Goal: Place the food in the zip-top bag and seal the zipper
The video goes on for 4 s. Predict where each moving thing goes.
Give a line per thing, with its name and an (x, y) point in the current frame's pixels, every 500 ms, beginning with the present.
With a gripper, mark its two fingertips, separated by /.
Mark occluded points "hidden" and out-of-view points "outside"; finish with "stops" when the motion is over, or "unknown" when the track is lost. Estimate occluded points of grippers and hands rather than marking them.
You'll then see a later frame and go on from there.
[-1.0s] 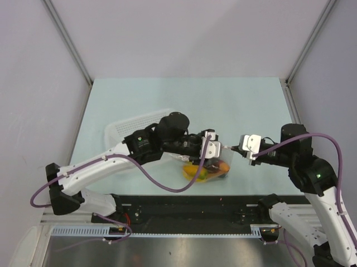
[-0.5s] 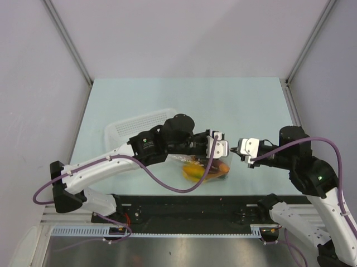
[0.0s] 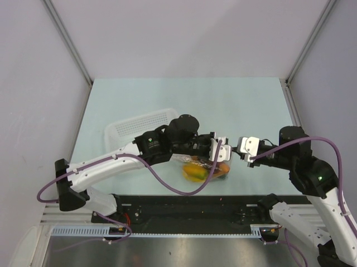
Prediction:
clear zip-top bag of toy food: (205, 164) (207, 164) (210, 163) (214, 161) (216, 152) (218, 128) (216, 150) (215, 156) (215, 156)
robot's left gripper: (227, 150)/(227, 150) (220, 155)/(220, 155) (209, 156)/(209, 156) (196, 159)/(196, 159) (195, 138)/(195, 138) (202, 117)/(202, 117) (197, 178)/(197, 178) (201, 175)/(191, 193) (184, 95)/(193, 115)
robot's right gripper: (231, 148)/(231, 148) (232, 148)/(232, 148) (235, 144)/(235, 144) (239, 141)/(239, 141) (242, 124)/(242, 124) (253, 97)/(253, 97) (243, 165)/(243, 165) (248, 175)/(248, 152) (243, 131)/(258, 117)

